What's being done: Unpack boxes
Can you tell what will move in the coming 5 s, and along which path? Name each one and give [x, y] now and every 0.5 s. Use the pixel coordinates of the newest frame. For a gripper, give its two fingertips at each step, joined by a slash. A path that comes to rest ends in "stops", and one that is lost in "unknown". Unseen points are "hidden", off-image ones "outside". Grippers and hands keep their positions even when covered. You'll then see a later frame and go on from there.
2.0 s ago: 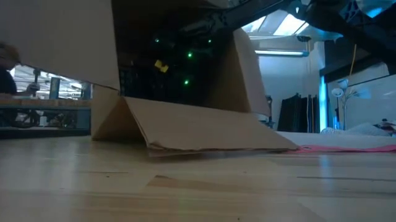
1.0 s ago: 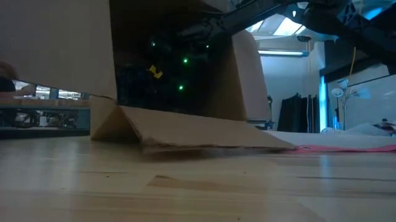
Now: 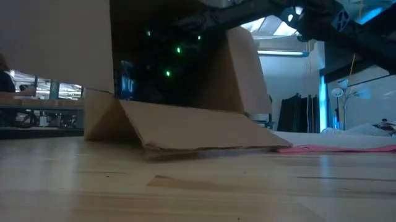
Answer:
cardboard box: [167, 69] [169, 73] [172, 68] [173, 62] [172, 59] [179, 55] [181, 55] [184, 57] [191, 59] [183, 67] [180, 70]
black and silver handheld device: hidden [142, 116] [145, 111] hidden hidden hidden hidden [152, 101] [153, 94] [149, 102] [149, 111]
black calculator: [131, 84] [129, 92] [131, 92] [135, 89] [139, 86] [144, 84] [142, 85] [144, 91] hidden hidden hidden
playing card box: hidden [175, 118] hidden hidden hidden hidden hidden [203, 113] hidden [191, 121] [192, 122]
small pink box: hidden hidden hidden hidden hidden hidden hidden [210, 104] hidden [196, 113] [196, 113]
robot's right gripper: [157, 119]/[158, 118] [160, 132]/[160, 132] [168, 128]/[169, 128] [170, 113]/[171, 113] [140, 110]/[146, 111] [152, 107]/[166, 111] [152, 104]/[173, 110] [146, 99]/[168, 108] [143, 74]/[164, 81] [138, 73]/[165, 81] [132, 113]/[163, 115]

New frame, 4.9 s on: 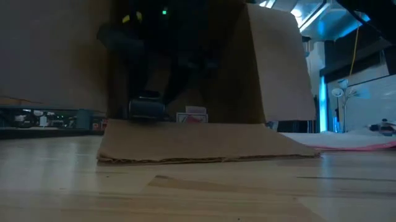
cardboard box: [181, 69] [179, 73] [179, 72] [167, 74] [155, 76] stops
black and silver handheld device: [147, 107] [154, 120] [163, 108] [224, 82] [318, 118] [332, 134] [342, 140] stops
black calculator: hidden [138, 120] [139, 119] [139, 122] [130, 124] stops
playing card box: [192, 122] [193, 123] [190, 123] [186, 124] [180, 125] stops
small pink box: [196, 113] [197, 113] [195, 113] [192, 114] [186, 114] stops
robot's left gripper: outside outside outside [115, 1]/[115, 1] outside outside outside [103, 0]/outside [103, 0]/outside outside outside
robot's right gripper: [134, 104]/[165, 105] [130, 137]/[161, 138] [142, 118]/[162, 118] [238, 103]/[252, 101] [351, 144]/[356, 129] [352, 152]/[362, 148] [367, 159]/[382, 148] [372, 93]/[375, 89] [317, 25]/[322, 52] outside/[189, 22] [147, 40]/[174, 61]

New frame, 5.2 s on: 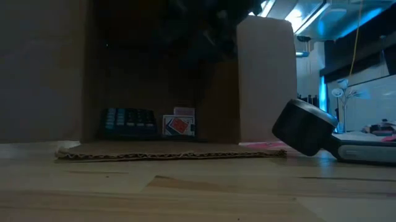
cardboard box: [158, 77] [159, 77] [161, 77] [167, 76] [169, 76] [166, 77] stops
black and silver handheld device: [343, 139] [343, 139] [343, 139] [346, 140] [348, 140] [348, 140] [348, 140] [348, 140] [348, 140] [348, 140] [352, 140]
black calculator: [128, 123] [128, 123] [128, 123] [130, 123] [130, 122] [129, 122] [130, 125] [131, 129] [132, 128] [156, 95] [256, 66]
robot's right gripper: [148, 55]/[174, 69] [152, 74]/[181, 86] [141, 85]/[171, 92] [142, 103]/[169, 108] [137, 119]/[163, 124] [137, 141]/[164, 138] [146, 138]/[176, 133] [171, 106]/[192, 96] [149, 134]/[163, 118] [173, 100]/[174, 99] [294, 15]/[293, 16]

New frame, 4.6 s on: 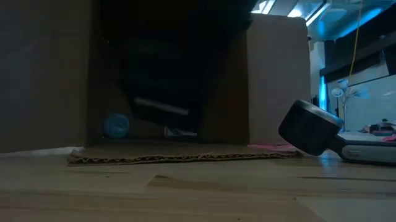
cardboard box: [165, 78] [165, 78] [165, 78] [165, 78] [165, 78] [168, 78] [171, 78] [174, 78] [172, 77] [168, 77] [168, 77]
black and silver handheld device: [348, 140] [353, 140] stops
black calculator: [161, 88] [280, 60] [370, 98] [391, 121] [388, 129] stops
playing card box: [181, 125] [181, 125] [181, 125] [181, 125] [181, 125] [183, 125] [185, 125] [188, 125] [187, 125] [187, 129] [192, 137]
small pink box: hidden [187, 114] [187, 114] [187, 114] [187, 114] [187, 114] [188, 115] [189, 115] [188, 116] [190, 119] [197, 127]
robot's right gripper: [183, 79]/[184, 78] [324, 13]/[323, 14] outside outside outside/[335, 12] [168, 54]/[191, 59] [170, 125]/[191, 119] [174, 129]/[195, 128] [167, 143]/[189, 145] [155, 144]/[179, 142] [146, 123]/[173, 124]

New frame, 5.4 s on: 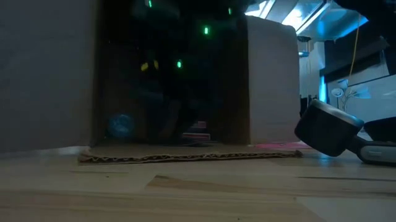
black and silver handheld device: [356, 139] [356, 139] [356, 139] [356, 139] [356, 139] [356, 139] [356, 139] [359, 138] [376, 134] [387, 131] [387, 131]
flat dark plastic packet: [163, 142] [160, 141] [158, 138] [178, 125] [255, 79] [272, 145] [273, 146] [283, 146] [319, 147] [340, 147] [340, 147]
robot's right gripper: [151, 140]/[175, 138] [150, 151]/[161, 151] [151, 147]/[152, 148] [172, 115]/[173, 115] [243, 72]/[243, 72] [286, 66]/[286, 66] [255, 116]/[255, 116] [257, 144]/[257, 144] [329, 143]/[329, 143] [234, 79]/[234, 79] [160, 96]/[177, 94]

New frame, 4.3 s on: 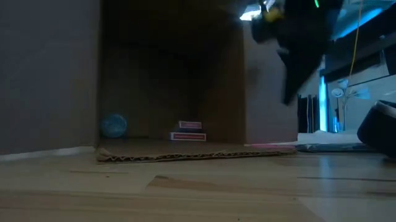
playing card box: [188, 136] [188, 136] [188, 136] [188, 136] [188, 137] [188, 138] [182, 138] [189, 140] [220, 144] [245, 147] [245, 147]
small pink box: [190, 125] [190, 125] [190, 125] [190, 126] [190, 128] [190, 131] [188, 134] stops
robot's right gripper: [287, 105]/[287, 105] [180, 82]/[187, 86] [150, 112]/[172, 111] [162, 116]/[178, 117] [166, 132]/[179, 133] [166, 137]/[179, 136] [150, 119]/[162, 118] [154, 132]/[167, 130] [204, 156]/[207, 148] [227, 99]/[247, 107] [192, 91]/[230, 108]

